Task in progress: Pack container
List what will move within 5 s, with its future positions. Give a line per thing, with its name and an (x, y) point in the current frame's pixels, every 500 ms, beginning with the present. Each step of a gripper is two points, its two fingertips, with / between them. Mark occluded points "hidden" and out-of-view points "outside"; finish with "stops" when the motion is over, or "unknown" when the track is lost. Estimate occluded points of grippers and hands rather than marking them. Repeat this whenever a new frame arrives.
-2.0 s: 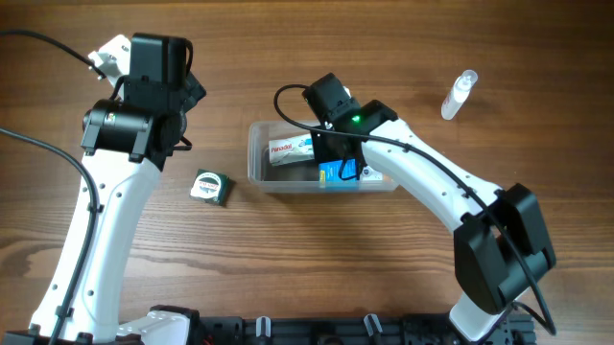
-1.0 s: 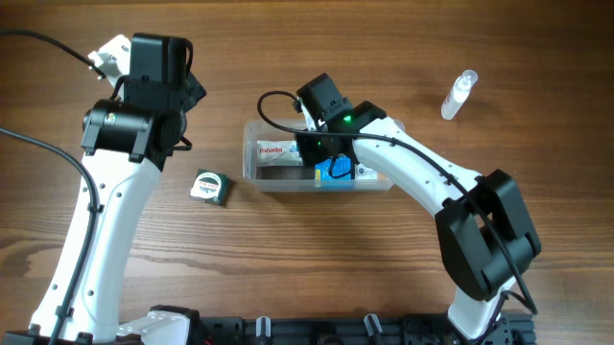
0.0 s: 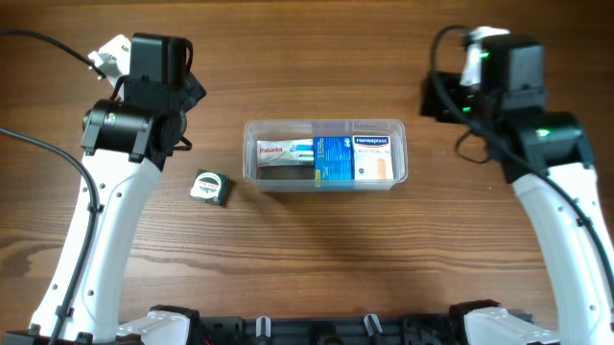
small white spray bottle: hidden hidden hidden (459, 95) (459, 95) (459, 95) (452, 90) (408, 83) (318, 132) (290, 161) (282, 167)
robot's right gripper: (429, 83)/(478, 87) (459, 66)/(509, 80) (447, 79)/(486, 90) (454, 81)/(480, 87) (455, 86)/(477, 90) (453, 88)/(470, 91) (457, 88)/(468, 90) (402, 76)/(416, 72) (316, 134)/(327, 125) (289, 160)/(295, 149) (283, 162)/(284, 150)

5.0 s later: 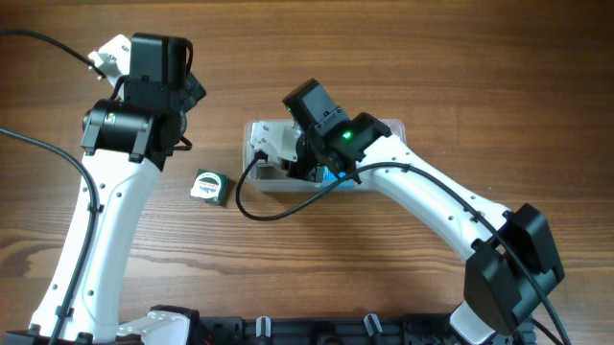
robot's left gripper: (129, 111)/(176, 78) (129, 111)/(176, 78) (129, 111)/(176, 78) (129, 111)/(176, 78) (129, 111)/(176, 78) (129, 111)/(176, 78) (129, 111)/(176, 78) (128, 128)/(176, 98) (176, 159)/(226, 155) (188, 182)/(233, 182) (198, 189)/(239, 191)
robot's right gripper: (283, 162)/(284, 150) (283, 171)/(284, 158) (279, 176)/(280, 164) (277, 183)/(280, 151) (266, 168)/(273, 134) (305, 98)/(338, 70) (480, 75)/(538, 79) stops

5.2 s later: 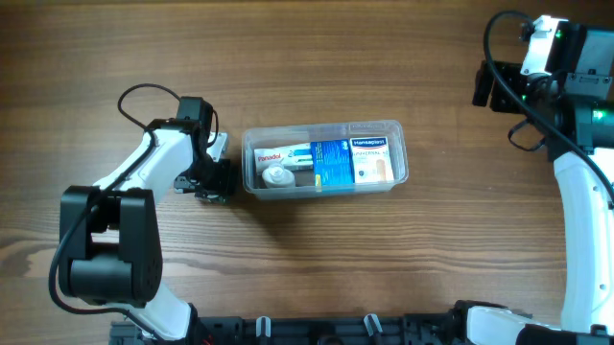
small dark green box with round label: (212, 187) (211, 187) (201, 172) hidden hidden hidden hidden (335, 149) stops
robot's left gripper: (202, 189)/(235, 191) (201, 184)/(230, 187) (190, 166)/(217, 169) (231, 95)/(259, 94) (345, 129)/(374, 133) (327, 143)/(354, 141) (317, 148)/(360, 145) (200, 70)/(254, 51) (157, 68)/(208, 42) stops
robot's right gripper: (480, 75)/(538, 80) (480, 75)/(538, 80) (480, 75)/(538, 80) (480, 75)/(538, 80) (480, 75)/(538, 80) (480, 75)/(538, 80) (480, 75)/(538, 80) (480, 75)/(538, 80) (480, 76)/(538, 80) (510, 161)/(595, 150) (436, 177)/(497, 158)

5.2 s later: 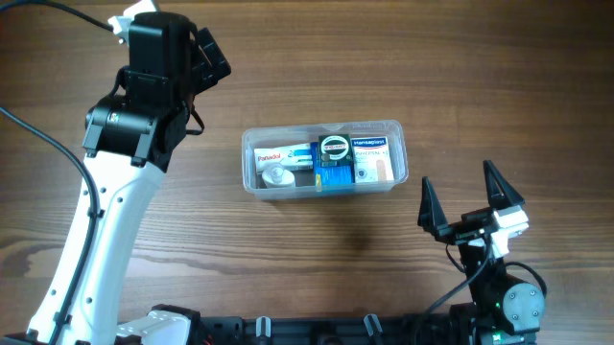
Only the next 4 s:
robot's left gripper: (157, 69)/(208, 43) (157, 69)/(208, 43) (157, 69)/(208, 43) (144, 93)/(197, 68) (167, 188)/(208, 175) (165, 187)/(212, 182) (153, 187)/(201, 179) stops
robot's right gripper: (429, 177)/(485, 161) (418, 183)/(468, 173) stops

